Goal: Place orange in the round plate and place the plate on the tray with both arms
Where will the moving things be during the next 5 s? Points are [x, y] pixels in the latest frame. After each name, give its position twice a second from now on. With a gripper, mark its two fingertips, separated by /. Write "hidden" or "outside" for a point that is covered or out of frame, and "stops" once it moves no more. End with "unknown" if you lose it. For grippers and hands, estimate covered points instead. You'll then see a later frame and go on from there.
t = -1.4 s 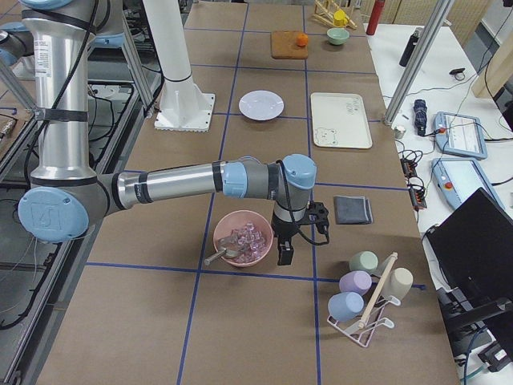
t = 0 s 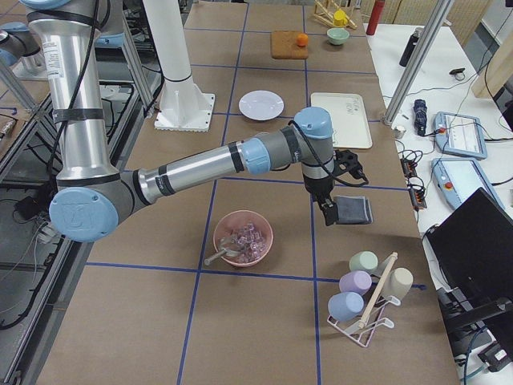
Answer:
orange: [302, 39] [302, 39] [302, 39] [302, 39] [302, 39] [302, 39] [304, 40] [307, 41] [300, 58] [284, 79] hidden
left gripper: [331, 225]/[332, 222] [318, 203]/[318, 201] [304, 182]/[305, 179] [292, 163]/[293, 160] [291, 163]/[291, 161] [289, 164]/[290, 161] [289, 162]/[289, 160] [289, 159]/[289, 158] [284, 150]/[285, 148] [280, 138]/[282, 137] [279, 137]/[281, 136]
right gripper: outside outside outside [299, 29]/[299, 25] [300, 35]/[300, 31] [300, 41]/[300, 37] [303, 43]/[303, 38] [306, 44]/[306, 38] [300, 62]/[300, 56] [283, 85]/[283, 78] [275, 93]/[275, 86]

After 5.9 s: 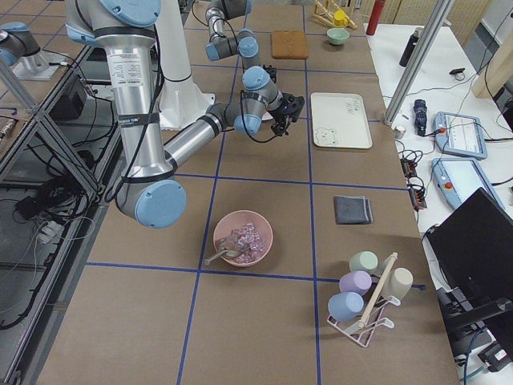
orange: hidden hidden hidden [261, 107] [261, 107] [261, 107] [261, 107] [261, 107] [264, 105] [271, 102] [280, 100]
white round plate: [261, 105] [261, 105] [261, 105] [261, 105] [261, 105] [261, 105] [261, 105] [261, 105] [265, 103] [269, 100] [274, 97]
left gripper: [277, 136]/[279, 134] [266, 129]/[268, 128] [255, 123]/[257, 122] [245, 118]/[247, 116] [241, 117]/[244, 115] [239, 116]/[241, 113] [243, 114]/[245, 110] [248, 113]/[249, 108] [252, 109]/[253, 106] [257, 106]/[258, 103] [263, 102]/[264, 100]
right gripper: [261, 108]/[261, 101] [277, 81]/[277, 75] [293, 54]/[293, 49] [306, 30]/[306, 26] outside outside outside outside outside outside outside

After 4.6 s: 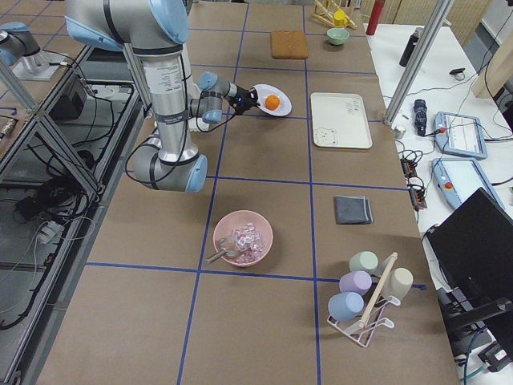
orange: [272, 102] [281, 99] [287, 93] [303, 95] [324, 101] [345, 107] [348, 110] [348, 113] stops
white round plate: [270, 99] [275, 96] [280, 91] [296, 93] [316, 98] [336, 103] [341, 107] [342, 110] stops
left gripper: [258, 105]/[259, 103] [264, 101]/[265, 99] [270, 96]/[271, 94] [286, 97]/[287, 95] [306, 101]/[307, 99] [326, 105]/[327, 103] [325, 108]/[326, 105] [319, 111]/[321, 106] [318, 119]/[320, 113] [328, 142]/[330, 138] [339, 166]/[340, 162]

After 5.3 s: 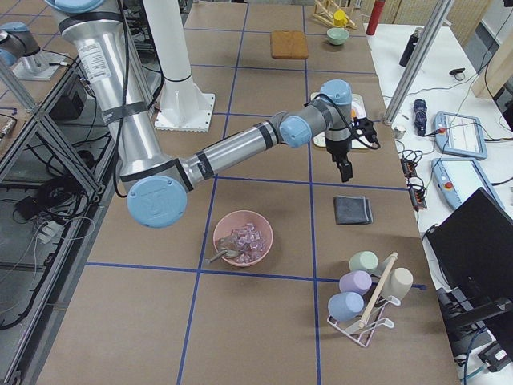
left gripper: [346, 181]/[347, 178] [324, 221]/[324, 219] [302, 261]/[302, 259] [293, 272]/[293, 270] [290, 270]/[290, 267] [288, 268]/[288, 265] [289, 266]/[289, 263] [290, 264]/[290, 261] stops

